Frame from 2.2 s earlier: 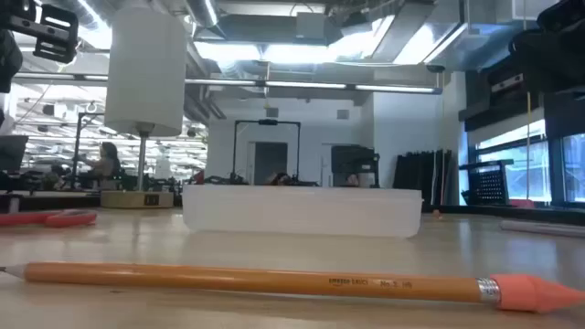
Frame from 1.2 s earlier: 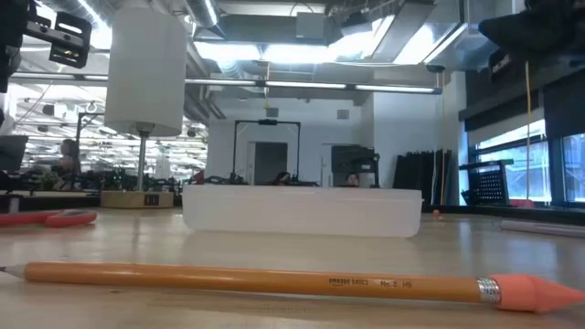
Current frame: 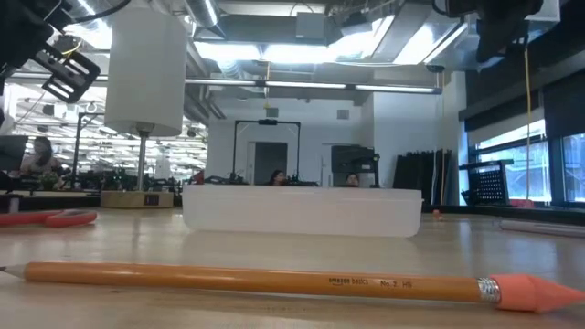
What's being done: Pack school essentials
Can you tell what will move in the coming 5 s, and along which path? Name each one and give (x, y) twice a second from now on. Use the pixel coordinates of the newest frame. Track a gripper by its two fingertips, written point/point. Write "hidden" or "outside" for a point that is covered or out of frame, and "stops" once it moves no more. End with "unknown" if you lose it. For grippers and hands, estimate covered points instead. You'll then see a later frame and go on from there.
white pen: (547, 228) (547, 228) (547, 228) (547, 228) (547, 228) (547, 228) (547, 228) (547, 228) (550, 229) (550, 226) (536, 212)
robot's left gripper: outside (116, 67)/(116, 67) (130, 42)/(130, 42) (144, 29)/(144, 29) (152, 24)/(152, 24) (152, 24)/(152, 24) (152, 23)/(152, 23) (147, 17)/(147, 17) stops
robot's right gripper: (481, 59)/(481, 59) (495, 63)/(495, 63) (494, 81)/(494, 82) (497, 123)/(498, 123) (490, 142)/(497, 147) (498, 187)/(510, 186) (504, 217)/(510, 212) (514, 230)/(520, 224) (520, 239)/(524, 235) (522, 242)/(525, 240) (484, 220)/(487, 218)

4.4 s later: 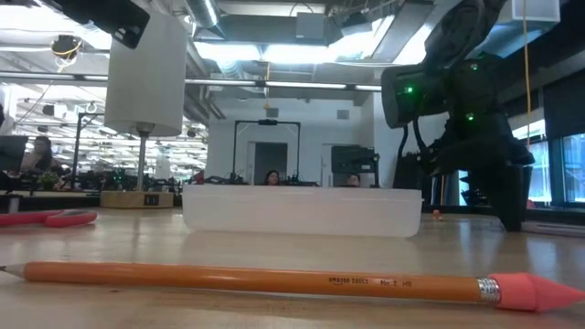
white pen: (553, 229) (539, 215) (500, 201) (426, 190) (351, 179) (306, 172) hidden hidden hidden hidden hidden
robot's left gripper: (147, 17)/(147, 17) (147, 17)/(147, 17) (147, 17)/(147, 17) (147, 18)/(147, 18) (146, 19)/(146, 19) (146, 19)/(146, 19) (146, 19)/(146, 19) (146, 19)/(146, 19) (160, 5)/(160, 5) (122, 23)/(122, 23) (75, 22)/(75, 22)
robot's right gripper: (522, 242)/(526, 239) (504, 229)/(506, 227) (441, 172)/(443, 172) (341, 111)/(344, 114) (278, 132)/(280, 134) (285, 179)/(287, 180) (287, 190)/(288, 190) (286, 190)/(289, 190) (276, 145)/(280, 147) (296, 68)/(299, 71) (315, 2)/(317, 11)

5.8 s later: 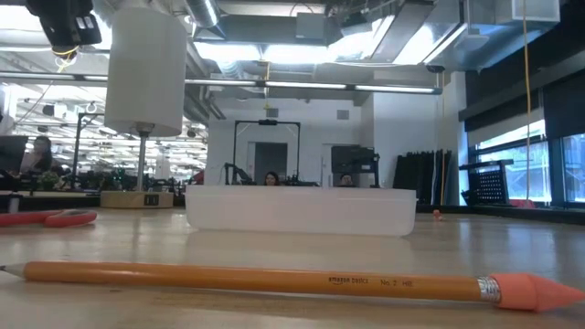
red-handled scissors: (48, 218) (48, 218) (48, 218) (48, 218) (48, 218) (48, 218) (48, 218) (45, 219) (48, 219) (60, 219) (57, 220)
robot's left gripper: (67, 32)/(67, 32) (46, 34)/(46, 34) (54, 39)/(45, 32) (48, 73)/(21, 59) (70, 145)/(46, 141) (70, 196)/(51, 197) (72, 212)/(56, 216) (70, 224)/(54, 229) (61, 227)/(58, 228) (74, 224)/(73, 225) (69, 199)/(69, 199)

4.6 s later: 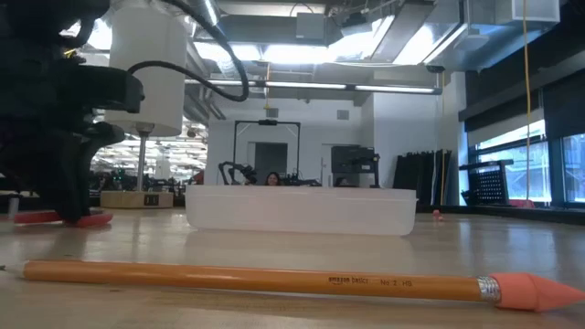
red-handled scissors: (63, 218) (55, 221) (55, 221) (55, 221) (55, 221) (55, 221) (52, 221) (52, 221) (49, 221) (44, 220) (50, 219)
robot's left gripper: (78, 218)/(77, 218) (69, 199)/(69, 199) (69, 199)/(69, 199) (72, 198)/(72, 198) (80, 196)/(81, 195) (83, 201)/(90, 195) (81, 226)/(91, 224) (81, 229)/(88, 229) (53, 234)/(60, 234) outside outside

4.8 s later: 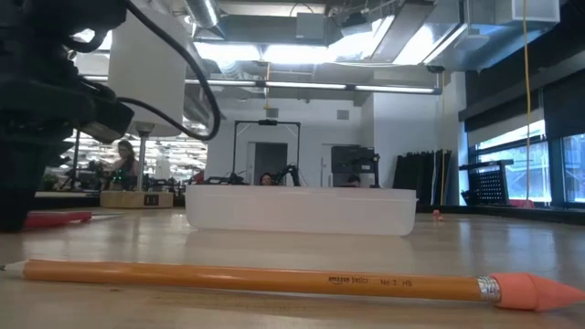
red-handled scissors: (44, 219) (58, 219) (68, 213) (70, 202) (72, 175) (102, 127) (182, 99) (240, 113) (269, 145) (283, 160) (289, 182)
robot's left gripper: outside outside (9, 212)/(8, 212) (13, 205)/(12, 205) (18, 174)/(17, 174) (53, 110)/(52, 110) (147, 99)/(146, 98) (228, 119)/(228, 119) (239, 175)/(238, 175) (239, 179)/(238, 179) (230, 206)/(229, 206)

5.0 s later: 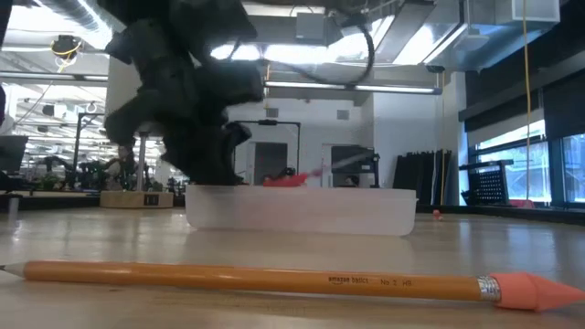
robot's left gripper: (230, 206)/(229, 206) (229, 213)/(226, 214) (232, 209)/(222, 212) (219, 147)/(213, 143) (126, 75)/(112, 63) outside outside outside outside outside outside
robot's right gripper: outside outside outside outside outside outside outside (515, 76)/(469, 117) (469, 116)/(441, 140) (502, 198)/(463, 209) (550, 292)/(496, 277)

